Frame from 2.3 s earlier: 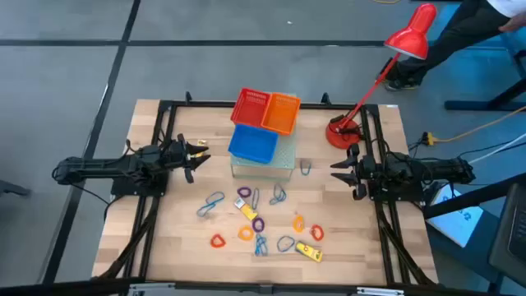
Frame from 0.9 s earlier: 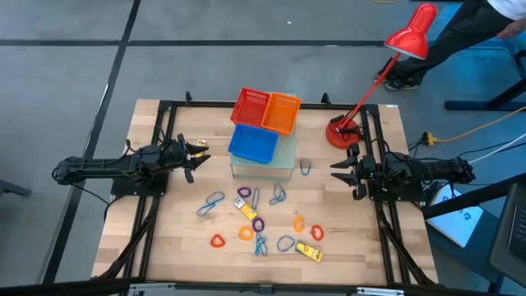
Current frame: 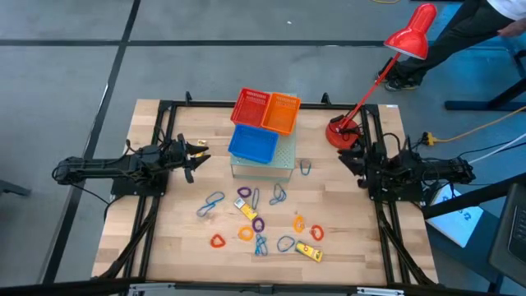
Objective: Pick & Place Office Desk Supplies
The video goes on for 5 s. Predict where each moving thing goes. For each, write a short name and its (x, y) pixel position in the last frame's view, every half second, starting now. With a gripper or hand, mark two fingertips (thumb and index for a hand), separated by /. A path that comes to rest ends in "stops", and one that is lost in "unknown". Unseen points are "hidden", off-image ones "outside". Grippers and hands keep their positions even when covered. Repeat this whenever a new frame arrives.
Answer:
robot's left gripper: (209, 150)/(211, 156) (209, 148)/(211, 156) (202, 134)/(205, 138) (196, 127)/(199, 129) (184, 111)/(182, 113) (197, 120)/(203, 125) (192, 133)/(202, 140) (192, 144)/(204, 150) (190, 148)/(203, 151) (191, 151)/(203, 153) (193, 153)/(200, 155)
robot's right gripper: (339, 155)/(338, 150) (350, 133)/(348, 132) (351, 129)/(350, 129) (351, 129)/(349, 129) (381, 120)/(377, 117) (377, 94)/(382, 91) (387, 79)/(397, 74) (390, 77)/(401, 72) (390, 77)/(402, 72) (384, 78)/(396, 73) (382, 79)/(394, 74)

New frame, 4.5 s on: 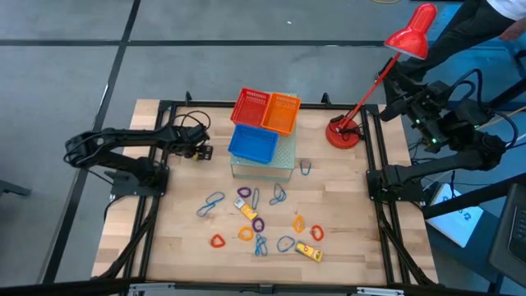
yellow glue tube: (200, 150) hidden hidden hidden hidden (244, 82) (250, 99) (254, 110) stops
robot's left gripper: (191, 151)/(203, 153) (193, 153)/(200, 155) (199, 149)/(202, 149) (205, 108)/(207, 108) (215, 82)/(217, 82) (245, 88)/(247, 89) (247, 96)/(251, 98) (248, 90)/(255, 94) (219, 64)/(225, 73) (218, 131)/(220, 145) (230, 172)/(226, 185)
robot's right gripper: (384, 78)/(396, 73) (382, 79)/(394, 74) (383, 78)/(395, 73) (383, 77)/(395, 72) (383, 77)/(395, 72) (383, 77)/(395, 72) (383, 78)/(395, 72) (383, 78)/(395, 73) (383, 78)/(395, 73) (383, 78)/(394, 73) (374, 80)/(385, 76)

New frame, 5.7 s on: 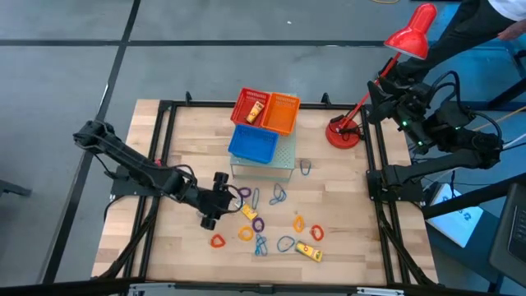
yellow glue tube with white cap: (246, 209) (246, 209) (246, 209) (246, 209) (245, 210) (246, 184) (224, 123) (238, 97) (247, 97) (248, 107) (248, 109)
robot's left gripper: (237, 196)/(233, 208) (250, 197)/(247, 208) (250, 203)/(246, 214) (245, 209)/(242, 217) (249, 209)/(248, 215) (249, 179)/(249, 185) (227, 116)/(230, 122) (241, 94)/(244, 98) (249, 95)/(253, 99) (249, 84)/(256, 93) (243, 72)/(248, 85)
robot's right gripper: (368, 82)/(378, 78) (352, 90)/(361, 84) (347, 95)/(355, 88) (347, 95)/(355, 88) (347, 95)/(355, 88) (347, 95)/(355, 88) (345, 95)/(353, 89) (342, 97)/(350, 90) (341, 97)/(349, 91) (340, 98)/(348, 91) (333, 106)/(337, 98)

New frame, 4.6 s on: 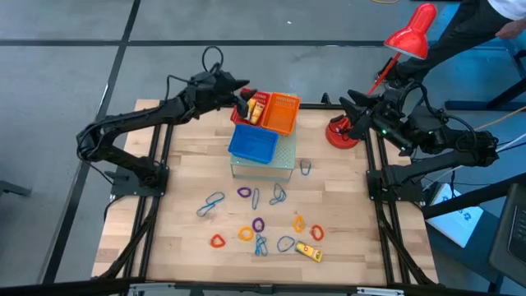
human hand: (496, 35)/(501, 39) (492, 38)/(498, 42) (493, 36)/(499, 39) (494, 32)/(499, 38) outside outside outside (487, 42)/(491, 47) (495, 42)/(501, 45) (490, 39)/(496, 42) (493, 37)/(498, 41)
robot's left gripper: (250, 80)/(257, 88) (233, 72)/(238, 86) (239, 153)/(242, 167) (280, 198)/(280, 211) (295, 218)/(294, 230) (302, 230)/(300, 243) (309, 240)/(306, 252) (306, 243)/(302, 255) (304, 234)/(303, 247) (308, 239)/(304, 251) (312, 242)/(307, 254)
robot's right gripper: (340, 98)/(348, 91) (327, 109)/(331, 101) (310, 122)/(313, 112) (310, 128)/(312, 117) (310, 131)/(311, 120) (306, 134)/(306, 124) (298, 138)/(299, 129) stops

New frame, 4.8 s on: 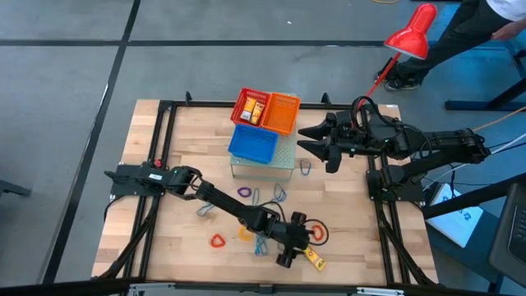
yellow glue tube: (314, 259) (314, 259) (314, 259) (317, 254) (319, 249) (323, 253) (322, 255) (318, 239) (314, 210) (293, 160) (263, 119)
human hand: (491, 36)/(497, 39) (495, 39)/(500, 43) (498, 38)/(503, 43) (498, 39)/(503, 43) (492, 35)/(498, 39) (495, 38)/(501, 40) (492, 38)/(498, 43) (491, 33)/(495, 39) (496, 34)/(501, 39) (493, 19)/(498, 25) (486, 12)/(493, 21)
robot's left gripper: (311, 237)/(307, 250) (315, 236)/(309, 249) (315, 239)/(308, 251) (311, 242)/(306, 254) (316, 239)/(314, 247) (320, 243)/(320, 245) (320, 246)/(320, 247) (316, 231)/(316, 233) (303, 191)/(303, 192) (287, 149)/(286, 151) (238, 101)/(238, 102)
robot's right gripper: (297, 142)/(298, 132) (297, 141)/(298, 131) (297, 136)/(298, 127) (287, 140)/(288, 131) (283, 142)/(284, 133) (283, 142)/(284, 133) (285, 135)/(285, 126) (338, 120)/(335, 106) (357, 133)/(358, 122) (353, 128)/(353, 117) (351, 119)/(359, 111)

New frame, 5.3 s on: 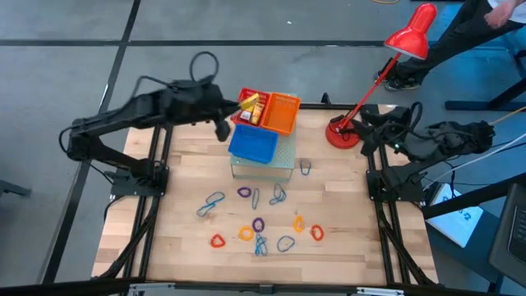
yellow glue tube: (247, 103) (247, 89) (255, 96) (251, 111) stops
human hand: (485, 17)/(492, 27) (483, 26)/(493, 34) (497, 36)/(503, 40) (484, 36)/(490, 39) (488, 33)/(494, 37) (487, 29)/(493, 35) (486, 32)/(492, 37) (486, 34)/(492, 37) (486, 35)/(493, 37) (489, 35)/(495, 38) (492, 36)/(498, 39)
robot's left gripper: (236, 99)/(237, 101) (239, 88)/(241, 88) (247, 94)/(249, 94) (244, 95)/(250, 98) (218, 57)/(224, 62) (203, 121)/(208, 128) (216, 170)/(221, 176) (208, 204)/(213, 210) (214, 205)/(218, 210) (196, 198)/(200, 203) (198, 208)/(203, 212)
robot's right gripper: (353, 120)/(361, 113) (361, 115)/(368, 107) (363, 111)/(370, 102) (364, 110)/(370, 102) (367, 108)/(371, 98) (358, 110)/(362, 100) (360, 106)/(365, 95) (356, 113)/(359, 101) (348, 112)/(351, 101) (340, 116)/(342, 106) (336, 118)/(339, 109)

